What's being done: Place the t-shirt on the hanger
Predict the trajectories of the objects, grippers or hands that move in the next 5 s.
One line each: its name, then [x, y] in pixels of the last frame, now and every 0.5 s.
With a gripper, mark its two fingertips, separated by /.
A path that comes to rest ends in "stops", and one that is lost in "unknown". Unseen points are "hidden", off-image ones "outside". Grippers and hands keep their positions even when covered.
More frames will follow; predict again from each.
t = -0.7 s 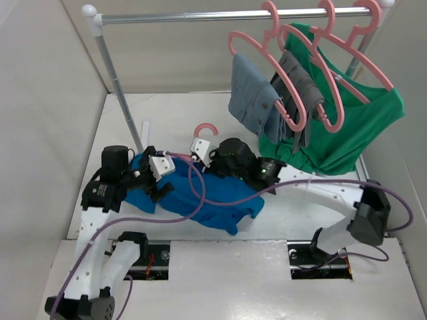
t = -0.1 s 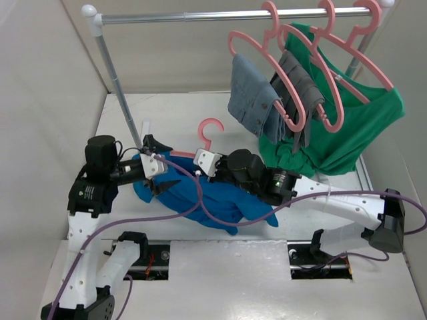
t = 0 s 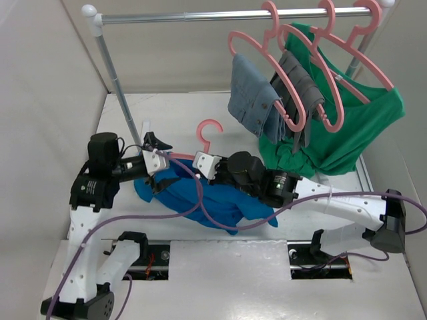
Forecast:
blue t-shirt: [206, 191] [202, 193] [198, 194] [196, 195] [202, 191] [207, 188] [206, 188] [204, 189] [201, 187] [182, 167] [155, 119]
pink hanger: [204, 162] [203, 164] [203, 165] [203, 165] [206, 162] [209, 159] [210, 159] [211, 160] [204, 157] [169, 127] [139, 72]
robot's left gripper: [173, 148]/[181, 177] [182, 153]/[185, 175] [183, 160]/[185, 168] [187, 163]/[188, 174] [189, 145]/[192, 165] [193, 153]/[193, 160] [193, 144]/[194, 154] [199, 159]/[199, 161] [191, 157]/[191, 159] [157, 137]/[159, 138] [125, 75]/[127, 76]
robot's right gripper: [209, 163]/[211, 158] [210, 168]/[212, 164] [212, 165]/[213, 160] [213, 165]/[214, 161] [215, 161]/[217, 156] [218, 158]/[220, 154] [219, 158]/[220, 154] [221, 159]/[222, 154] [217, 167]/[227, 145] [219, 165]/[236, 141] [217, 164]/[234, 140]

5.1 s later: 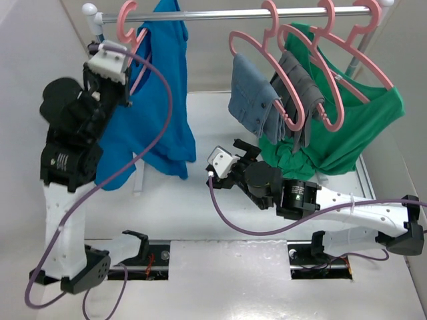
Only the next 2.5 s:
pink hanger: [137, 59] [141, 55] [148, 60] stops
robot's left gripper: [127, 66]/[130, 67] [137, 64]/[140, 64] [122, 80]/[156, 92] [127, 163]/[156, 186] [147, 178]/[165, 199] [141, 175]/[162, 194]
robot's right gripper: [217, 164]/[234, 140] [219, 163]/[237, 139] [220, 168]/[238, 143] [219, 180]/[237, 158] [251, 197]/[273, 187] [255, 190]/[279, 185]

